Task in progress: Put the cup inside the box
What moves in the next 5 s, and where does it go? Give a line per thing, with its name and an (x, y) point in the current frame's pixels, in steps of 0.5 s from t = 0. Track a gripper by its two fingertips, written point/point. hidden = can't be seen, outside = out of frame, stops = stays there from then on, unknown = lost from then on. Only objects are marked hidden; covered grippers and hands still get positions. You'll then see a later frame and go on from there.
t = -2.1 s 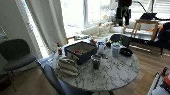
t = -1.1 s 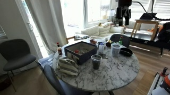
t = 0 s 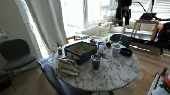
gripper: (127, 26)/(121, 26) (120, 30)/(115, 30) (117, 41)/(111, 45) (118, 44)/(112, 47) (109, 47)/(103, 49) (108, 47)/(102, 49) (104, 50)/(98, 52) (102, 54)/(99, 56) (100, 56)/(98, 57) (99, 57)/(97, 58) (98, 58)/(98, 58)

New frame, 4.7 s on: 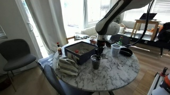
clear plastic cup with dark contents: (96, 62) (95, 60) (93, 57) (90, 52) (86, 40) (83, 40) (81, 40) (79, 40) (78, 41) (78, 43) (79, 46)
gripper: (99, 57)/(97, 59) (98, 58)/(98, 58) (97, 54)/(96, 54) (94, 50)/(94, 50) (91, 37)/(90, 36) (88, 37)/(87, 37) (86, 37)/(86, 37) (84, 38)/(83, 38) (81, 38)/(80, 38) (80, 43)/(80, 43) (82, 46)/(81, 46)

